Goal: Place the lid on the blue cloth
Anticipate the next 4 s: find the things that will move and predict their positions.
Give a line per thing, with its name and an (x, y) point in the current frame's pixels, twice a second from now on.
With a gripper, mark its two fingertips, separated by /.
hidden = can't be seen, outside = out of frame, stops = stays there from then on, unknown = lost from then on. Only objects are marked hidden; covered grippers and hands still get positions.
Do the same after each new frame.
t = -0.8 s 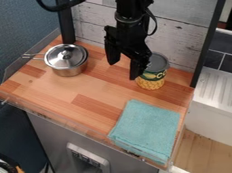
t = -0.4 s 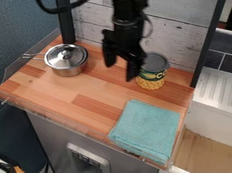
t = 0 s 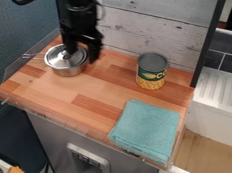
steel pot lid: (65, 56) (65, 56) (65, 56) (62, 57) (67, 51) (99, 61) (143, 92) (151, 115) (142, 128)
black robot gripper: (71, 53)/(92, 63) (61, 54)/(80, 62) (57, 56)/(72, 62) (58, 58)/(67, 61) (63, 50)/(70, 53) (95, 60)/(102, 63) (138, 91)/(145, 95) (146, 114)/(153, 118) (137, 127)/(144, 132)

